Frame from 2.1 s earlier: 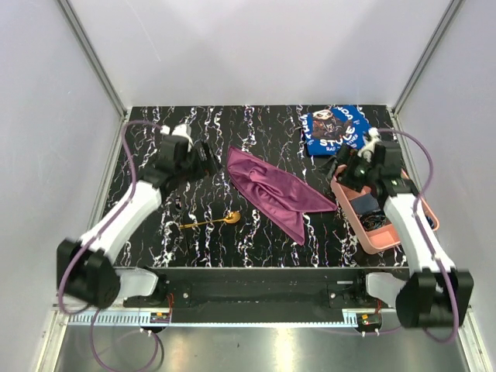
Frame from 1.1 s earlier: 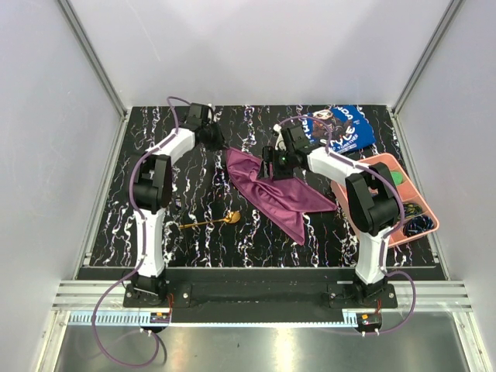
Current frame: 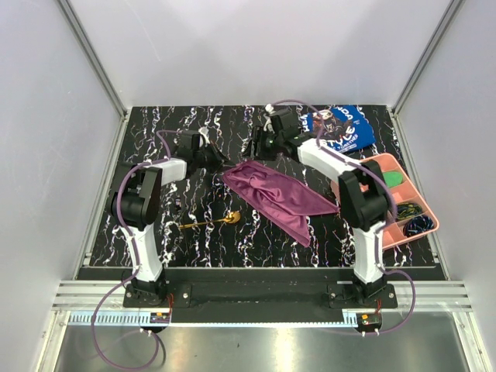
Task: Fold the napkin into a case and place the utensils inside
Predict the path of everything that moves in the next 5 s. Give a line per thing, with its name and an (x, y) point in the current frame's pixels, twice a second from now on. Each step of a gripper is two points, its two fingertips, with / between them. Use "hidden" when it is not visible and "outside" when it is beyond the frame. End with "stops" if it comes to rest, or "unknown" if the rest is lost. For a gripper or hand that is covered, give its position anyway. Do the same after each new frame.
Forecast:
purple satin napkin: (279, 196) (279, 195) (279, 195) (279, 196) (277, 194) (253, 170) (230, 147) (237, 150) (245, 155) (253, 160) (254, 160)
robot's left gripper: (235, 165)/(235, 165) (233, 154)/(233, 154) (233, 155)/(233, 155) (233, 154)/(233, 154) (224, 154)/(224, 154) (181, 113)/(181, 113) (129, 102)/(129, 102) (122, 108)/(122, 108) (177, 153)/(177, 153) (181, 158)/(181, 158) (185, 162)/(185, 162)
robot's right gripper: (244, 157)/(253, 158) (240, 165)/(247, 168) (236, 166)/(243, 169) (232, 159)/(237, 162) (242, 162)/(242, 162) (298, 126)/(298, 126) (333, 114)/(333, 114) (339, 72)/(339, 72) (295, 86)/(309, 89) (278, 172)/(298, 177) (278, 189)/(290, 195)

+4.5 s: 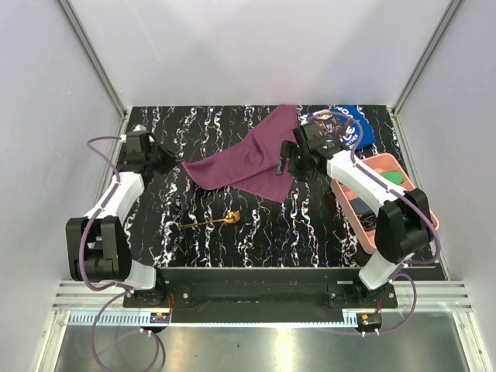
purple satin napkin: (254, 160) (254, 160) (254, 160) (253, 158) (246, 156) (238, 151) (237, 154) (233, 172) (239, 155) (243, 140) (243, 143)
robot's left gripper: (182, 159)/(182, 159) (184, 162)/(184, 162) (184, 162)/(184, 162) (184, 162)/(184, 162) (172, 150)/(172, 150) (140, 95)/(140, 95) (112, 78)/(112, 78) (137, 85)/(137, 85) (182, 97)/(182, 97) (184, 92)/(184, 92) (174, 112)/(186, 98)
robot's right gripper: (278, 174)/(298, 179) (278, 190)/(289, 196) (276, 194)/(287, 199) (280, 197)/(280, 197) (280, 158)/(280, 158) (316, 89)/(316, 89) (360, 90)/(360, 90) (327, 83)/(327, 83) (310, 98)/(310, 98) (305, 94)/(305, 94) (302, 100)/(316, 106)

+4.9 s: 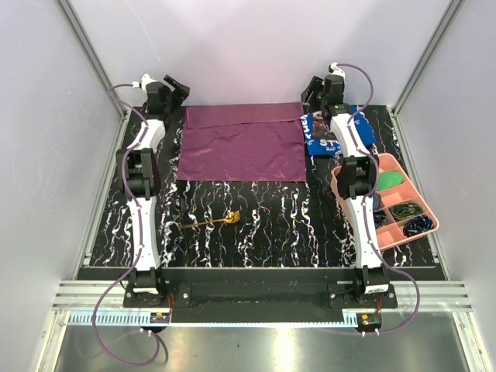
gold spoon: (215, 221) (215, 221) (215, 221) (214, 222) (213, 229) (212, 236) stops
black fork: (182, 223) (182, 223) (182, 223) (178, 225) (172, 229) stops
robot's left gripper: (176, 102)/(186, 89) (190, 151)/(194, 146) (193, 198)/(193, 198) (180, 214)/(180, 214) (173, 225)/(173, 225) (168, 179)/(178, 169) (177, 180)/(188, 171) (176, 181)/(184, 174) (176, 181)/(183, 174) (175, 180)/(178, 177) (177, 177)/(177, 176)
robot's right gripper: (301, 95)/(313, 100) (275, 136)/(293, 140) (229, 186)/(240, 185) (215, 210)/(222, 209) (209, 230)/(214, 229) (231, 192)/(249, 193) (286, 162)/(302, 166) (296, 165)/(310, 168) (299, 169)/(311, 172) (300, 176)/(311, 179) (303, 176)/(304, 176)

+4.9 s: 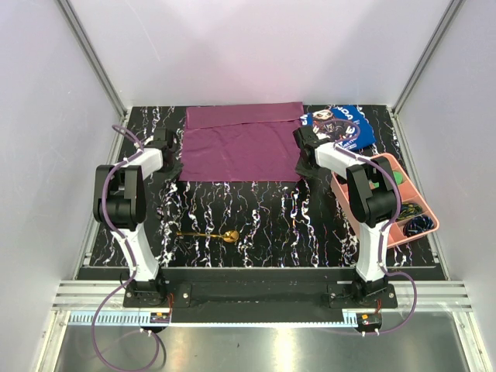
purple satin napkin: (243, 143) (243, 143) (242, 144) (241, 147) (240, 155) (240, 156) (240, 156) (240, 154) (238, 155) (225, 153) (229, 157)
robot's left gripper: (177, 177)/(177, 177) (175, 181)/(182, 175) (179, 181)/(183, 177) (180, 177)/(180, 177) (175, 189)/(177, 188) (172, 198)/(179, 193) (171, 194)/(178, 189) (174, 189)/(174, 189) (172, 180)/(172, 180) (133, 121)/(133, 121) (122, 97)/(122, 97)
robot's right gripper: (303, 176)/(305, 177) (302, 176)/(302, 176) (301, 176)/(301, 176) (299, 177)/(299, 177) (299, 189)/(299, 189) (296, 188)/(296, 188) (296, 188)/(296, 188) (297, 187)/(297, 187) (296, 184)/(296, 184) (311, 123)/(311, 123) (320, 107)/(320, 107)

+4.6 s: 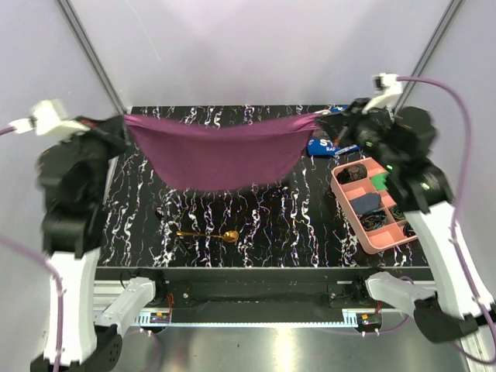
purple satin napkin: (222, 153) (230, 158) (238, 164) (235, 149) (235, 148) (235, 148) (236, 167) (238, 174) stops
robot's left gripper: (121, 114)/(121, 114) (134, 97)/(134, 97) (174, 106)/(174, 106) (179, 102)/(179, 102) (171, 125)/(179, 119) (194, 167)/(199, 163) (194, 190)/(199, 185) (178, 156)/(186, 148) (178, 147)/(186, 135) (181, 137)/(186, 128) (180, 138)/(186, 127)
robot's right gripper: (317, 117)/(317, 117) (315, 107)/(315, 107) (301, 107)/(301, 107) (293, 106)/(300, 108) (289, 124)/(302, 127) (275, 161)/(288, 163) (283, 184)/(297, 186) (281, 159)/(300, 162) (290, 147)/(304, 149) (288, 146)/(297, 148) (287, 148)/(296, 150)

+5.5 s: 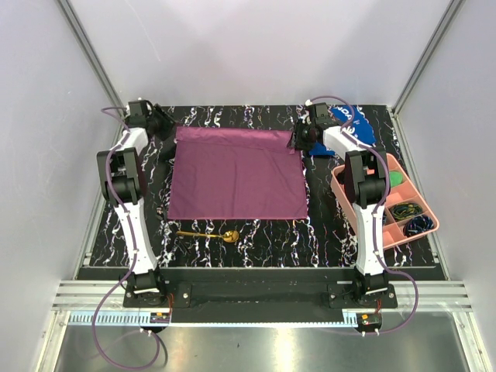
robot's left gripper: (174, 130)/(180, 122) (172, 132)/(179, 122) (179, 131)/(179, 130) (177, 120)/(177, 120) (177, 119)/(174, 104) (179, 131)/(189, 117) (168, 200)/(174, 195) (165, 216)/(173, 209) (169, 217)/(174, 213) (171, 215)/(172, 214) (173, 213)/(173, 213)
robot's right gripper: (288, 147)/(295, 148) (289, 145)/(293, 146) (290, 146)/(290, 146) (292, 125)/(292, 125) (287, 101)/(292, 113) (294, 128)/(310, 138) (301, 192)/(316, 198) (307, 192)/(315, 196) (307, 191)/(315, 195) (305, 195)/(315, 200) (299, 204)/(306, 207)

